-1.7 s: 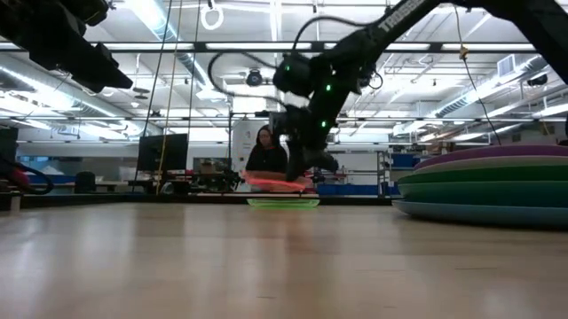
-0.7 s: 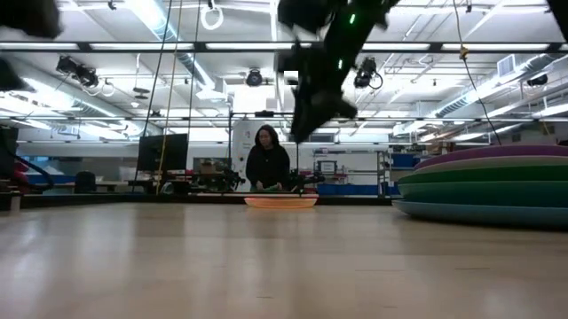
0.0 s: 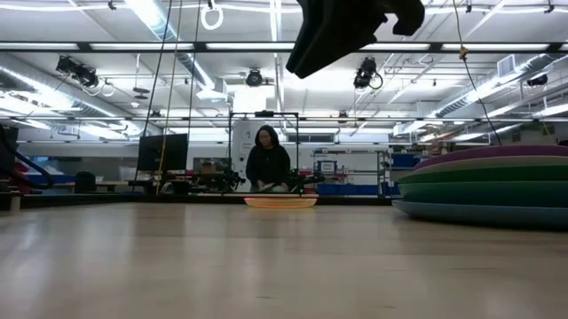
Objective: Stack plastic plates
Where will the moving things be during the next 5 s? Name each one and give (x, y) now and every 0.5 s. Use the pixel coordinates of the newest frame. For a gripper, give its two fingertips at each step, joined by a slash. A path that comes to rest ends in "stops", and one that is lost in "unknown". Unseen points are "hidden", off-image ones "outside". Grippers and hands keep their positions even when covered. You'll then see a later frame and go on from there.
translucent pink plate: hidden hidden hidden hidden hidden hidden (15, 160) (44, 198) (62, 222) (62, 224) (71, 227)
robot's left gripper: outside outside outside outside outside outside outside (18, 181)/(18, 181) (24, 173)/(27, 165) outside/(13, 177) outside
robot's right gripper: (298, 75)/(290, 71) (297, 79)/(290, 74) (297, 79)/(290, 75) (298, 78)/(291, 74) (310, 80)/(300, 75) (349, 73)/(334, 64) (359, 35)/(343, 24) outside outside outside outside

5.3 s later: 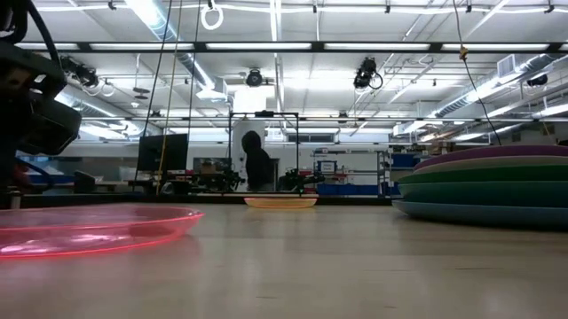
translucent pink plate: (84, 230) (84, 231) (84, 231) (84, 231) (83, 220) (91, 189) (118, 158) (167, 148) (186, 128) (180, 133) (173, 124)
robot's left gripper: outside outside/(18, 197) (16, 190)/(40, 166) (11, 233)/(36, 209) (9, 238)/(20, 227) (10, 218)/(11, 217) (85, 161)/(85, 161) (135, 157)/(135, 157) (150, 138)/(150, 138) (145, 141)/(145, 141) (148, 141)/(153, 134)
robot's right gripper: outside outside outside outside outside outside outside (252, 95)/(244, 71) (224, 104)/(215, 70) (218, 144)/(208, 124) (207, 124)/(207, 123)

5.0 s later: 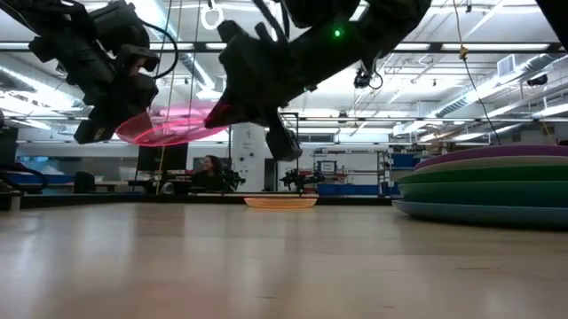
translucent orange plate: (280, 202) (280, 202) (280, 202) (280, 202) (280, 202) (280, 202) (280, 202) (280, 202) (280, 202) (281, 201) (311, 150)
translucent green plate: (280, 203) (280, 203) (280, 203) (280, 203) (280, 203) (280, 203) (280, 203) (280, 203) (280, 203) (281, 202) (311, 152)
translucent pink plate: (173, 124) (208, 126) (261, 161) (275, 182) (278, 193) (280, 201) (280, 201) (280, 201) (280, 201) (281, 200) (311, 149)
robot's left gripper: (148, 141)/(153, 134) (141, 114)/(148, 90) (161, 62)/(154, 37) (166, 60)/(154, 35) (164, 55)/(148, 28) (156, 44)/(134, 16) (167, 75)/(157, 58) (169, 76)/(163, 64) stops
robot's right gripper: (207, 124)/(207, 123) (216, 116)/(216, 115) (283, 154)/(283, 153) (289, 177)/(287, 172) (287, 171)/(285, 159) (284, 155)/(286, 150) (329, 109)/(330, 112) (305, 165)/(305, 160) (302, 206)/(297, 199) (296, 206)/(295, 203) (319, 154)/(318, 154)

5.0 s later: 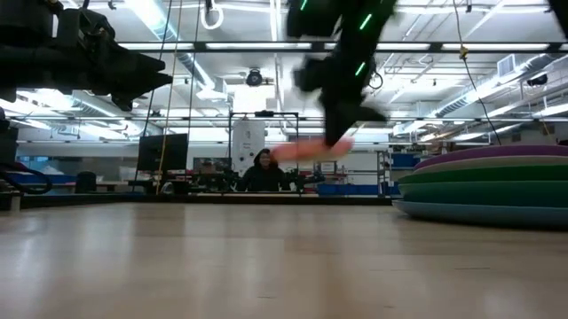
translucent orange plate: (311, 150) (487, 108) (501, 154) (515, 145) hidden hidden hidden hidden hidden hidden hidden
translucent green plate: (311, 152) (487, 110) (501, 156) (515, 147) hidden hidden hidden hidden hidden hidden hidden
translucent pink plate: (311, 149) (487, 107) (501, 152) (515, 144) hidden hidden hidden hidden hidden hidden hidden
robot's left gripper: (169, 77)/(163, 65) (169, 77)/(163, 65) (169, 77)/(163, 65) (169, 78)/(163, 66) (169, 78)/(163, 66) (169, 78)/(163, 66) (169, 76)/(163, 64) (169, 79)/(163, 65) (148, 71)/(145, 68) (139, 63)/(137, 62) (139, 63)/(137, 61)
robot's right gripper: (319, 154)/(318, 154) (494, 87)/(494, 87) (532, 158)/(531, 157) (529, 142)/(528, 142) (525, 149)/(515, 144) (437, 106)/(433, 109) (422, 79)/(421, 80) (452, 59)/(452, 59) (445, 78)/(444, 79) stops

